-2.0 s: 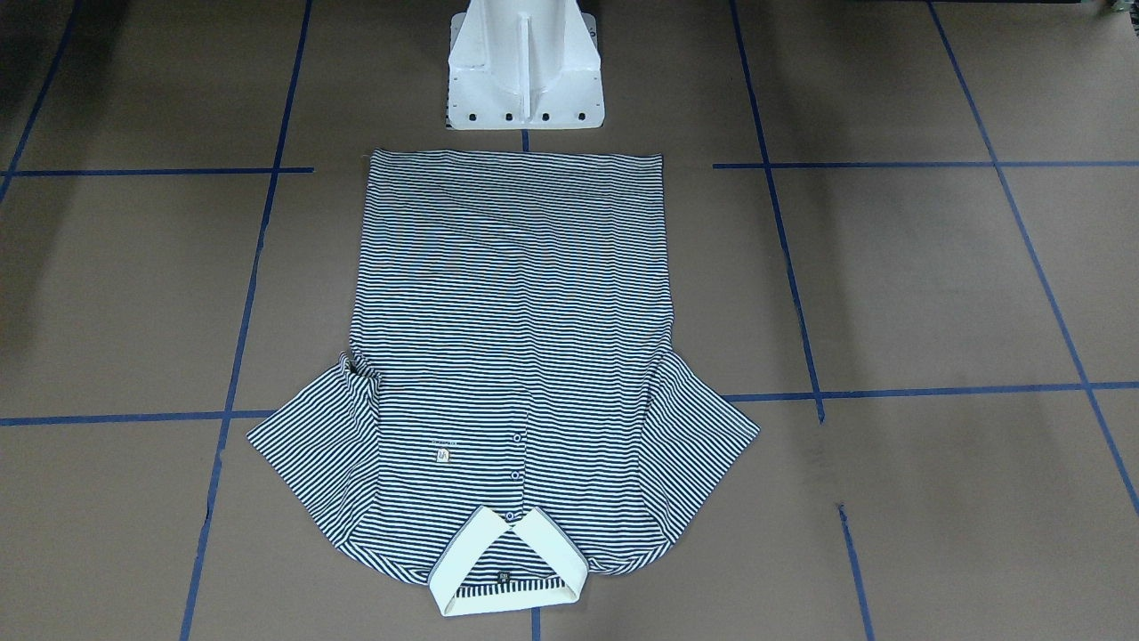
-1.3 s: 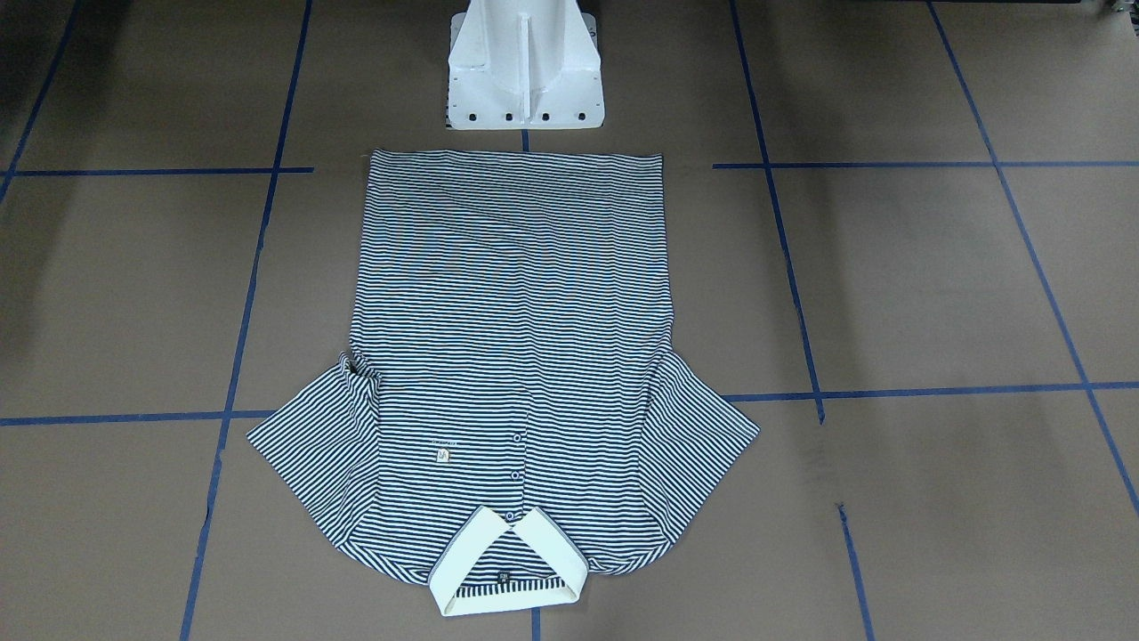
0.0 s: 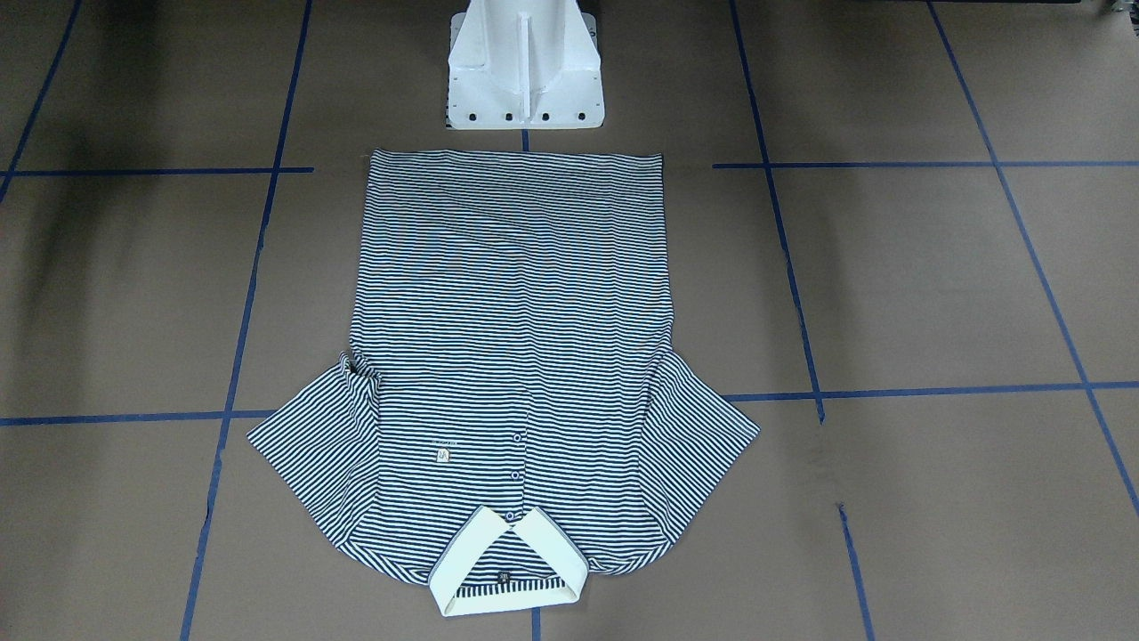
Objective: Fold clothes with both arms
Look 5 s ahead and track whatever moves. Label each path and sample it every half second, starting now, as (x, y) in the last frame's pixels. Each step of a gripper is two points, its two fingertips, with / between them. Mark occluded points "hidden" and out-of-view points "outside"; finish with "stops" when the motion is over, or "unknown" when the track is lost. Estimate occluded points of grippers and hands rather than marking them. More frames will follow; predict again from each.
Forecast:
robot's left gripper: outside outside/(1121, 309) outside/(1114, 309) stops
robot's right gripper: outside (120, 421)/(43, 432) (238, 435)/(196, 439) (271, 431)/(231, 432) (270, 438)/(231, 439) (270, 444)/(232, 446) (271, 444)/(236, 446) (273, 443)/(241, 444) (264, 444)/(260, 444) (288, 444)/(286, 444) (381, 434)/(379, 434)

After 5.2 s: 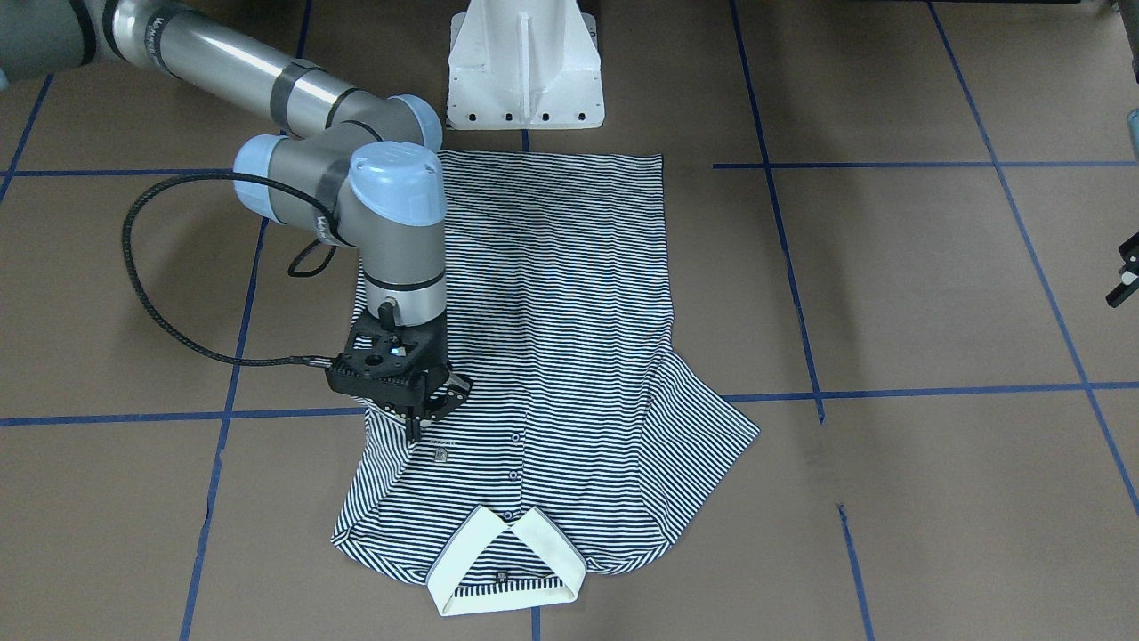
robot's left gripper: outside/(1111, 307) outside/(1111, 307) outside/(1109, 308) (1120, 376)/(1043, 336) (958, 416)/(916, 403) (809, 431)/(775, 427) (769, 435)/(737, 435) (769, 437)/(737, 437) (762, 436)/(733, 436) (736, 434)/(735, 434) (683, 439)/(682, 439)
robot's right gripper: (414, 438)/(412, 437) (461, 442)/(458, 441) (486, 444)/(424, 439) (361, 428)/(278, 440) (153, 390)/(62, 418) (75, 375)/outside stops

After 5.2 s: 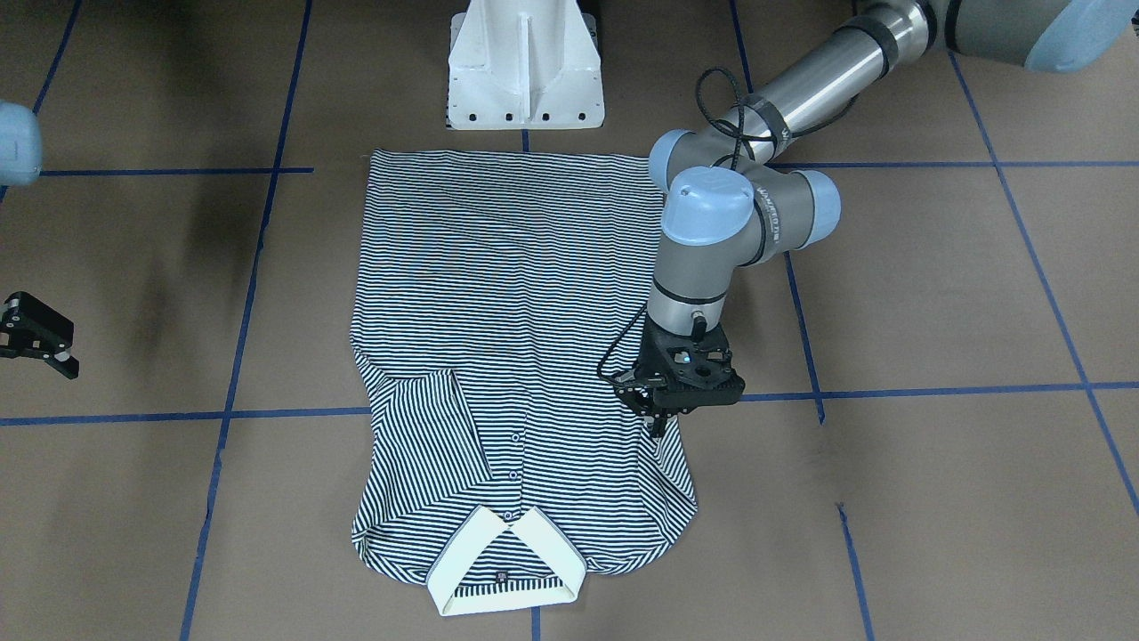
robot's left gripper: (659, 435)/(658, 435) (589, 420)/(586, 420) (587, 403)/(539, 402) (629, 363)/(562, 353) (665, 303)/(600, 288) (677, 216)/(621, 205) (678, 183)/(640, 181) (675, 173)/(644, 172) (663, 168)/(647, 167) (661, 168)/(648, 168) (654, 167)/(653, 167)
robot's right gripper: (72, 374)/outside (73, 372)/outside (91, 365)/(0, 394) (225, 314)/(145, 332) (360, 231)/(296, 237) (400, 183)/(350, 181) (402, 170)/(357, 169) stops

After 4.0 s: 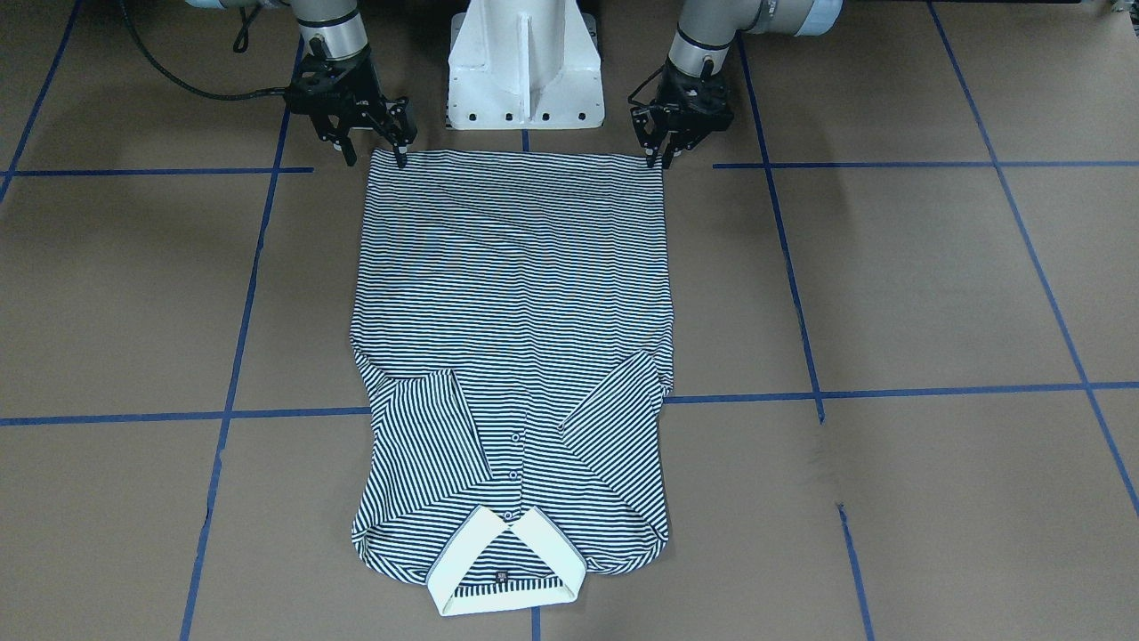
striped polo shirt with white collar: (513, 372) (513, 372) (513, 372) (513, 372) (513, 372) (512, 372) (512, 369) (511, 366) (510, 343) (507, 296) (506, 275)
robot's left gripper: (662, 168)/(648, 168) (660, 168)/(648, 168) (653, 167)/(653, 167) (649, 165)/(649, 165) (645, 163)/(644, 163) (644, 163)/(643, 163) (644, 163)/(643, 163) (641, 160)/(641, 160) (639, 112)/(639, 112) (652, 12)/(651, 12) (673, 110)/(672, 110)
robot's right gripper: (403, 169)/(356, 167) (403, 168)/(356, 166) (406, 165)/(359, 163) (397, 164)/(367, 161) (392, 166)/(363, 162) (390, 170)/(362, 166) (389, 168)/(371, 166) (380, 162)/(380, 162) (363, 89)/(363, 89) (340, 20)/(340, 20) (338, 66)/(337, 65)

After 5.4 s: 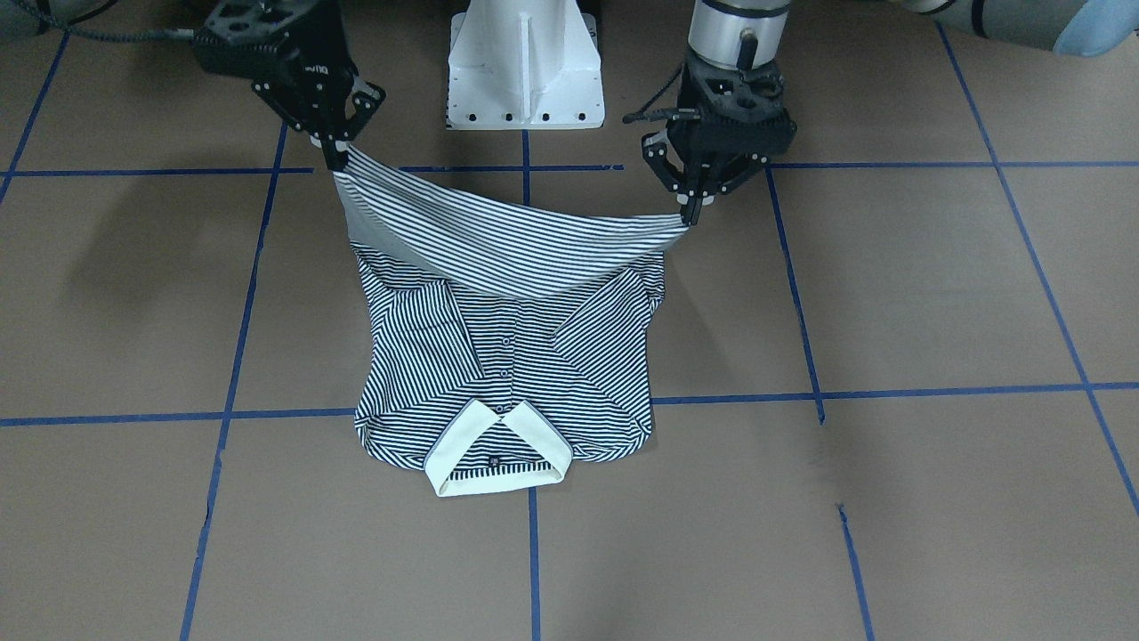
striped polo shirt with white collar: (507, 335) (508, 345) (509, 356) stops
robot's left gripper: (688, 221)/(687, 221) (686, 331)/(685, 331) (687, 393)/(686, 393) (686, 403)/(685, 403) (685, 405)/(685, 405) (693, 402)/(679, 402) (733, 353)/(674, 344) (717, 285)/(657, 274) (677, 262)/(650, 258) (663, 260)/(641, 257) (662, 262)/(642, 259)
robot's right gripper: (340, 171)/(339, 170) (346, 318)/(346, 318) (353, 415)/(352, 415) (334, 435)/(333, 435) (320, 440)/(319, 440) (324, 437)/(319, 436) (328, 429)/(269, 428) (301, 407)/(222, 412) stops

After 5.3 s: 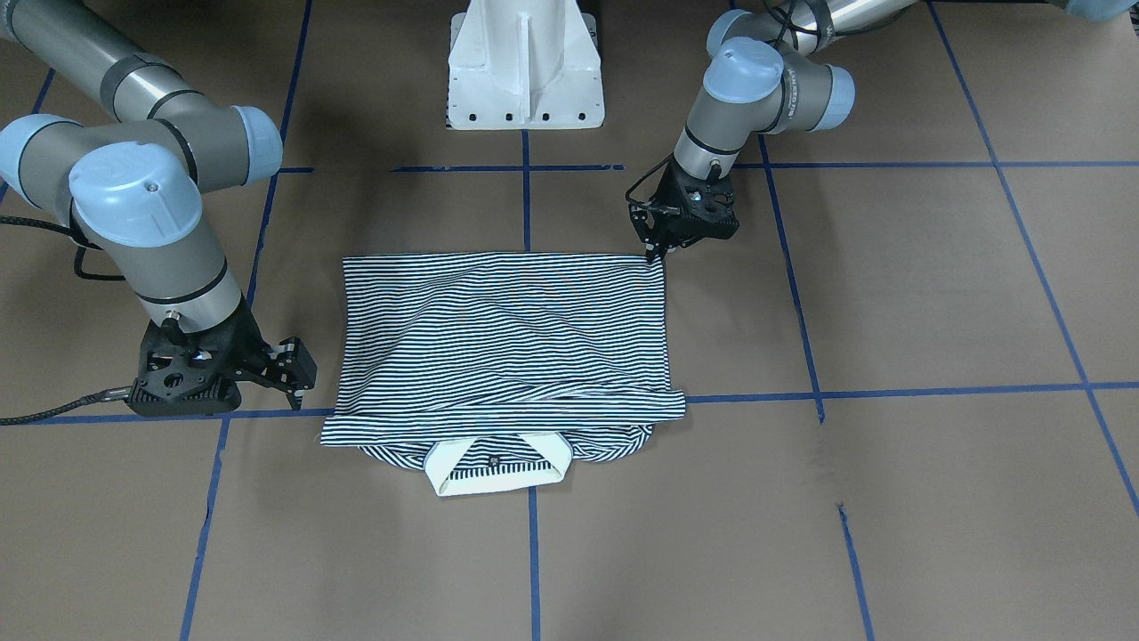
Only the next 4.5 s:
striped polo shirt with white collar: (505, 361) (534, 374) (564, 386) (590, 402) (614, 423) (639, 444) (646, 450) stops
robot's left gripper: (655, 262)/(647, 261) (666, 276)/(664, 276) (743, 354)/(741, 354) (780, 484)/(779, 483) (842, 527)/(835, 526) (887, 510)/(830, 499) (899, 501)/(827, 484) stops
robot's right gripper: (296, 406)/(216, 411) (295, 406)/(216, 411) (294, 407)/(215, 411) (294, 406)/(215, 410) (313, 393)/(236, 394) (411, 408)/(351, 401) (516, 450)/(483, 441) (523, 452)/(491, 443) (517, 452)/(483, 443) (515, 451)/(480, 442)

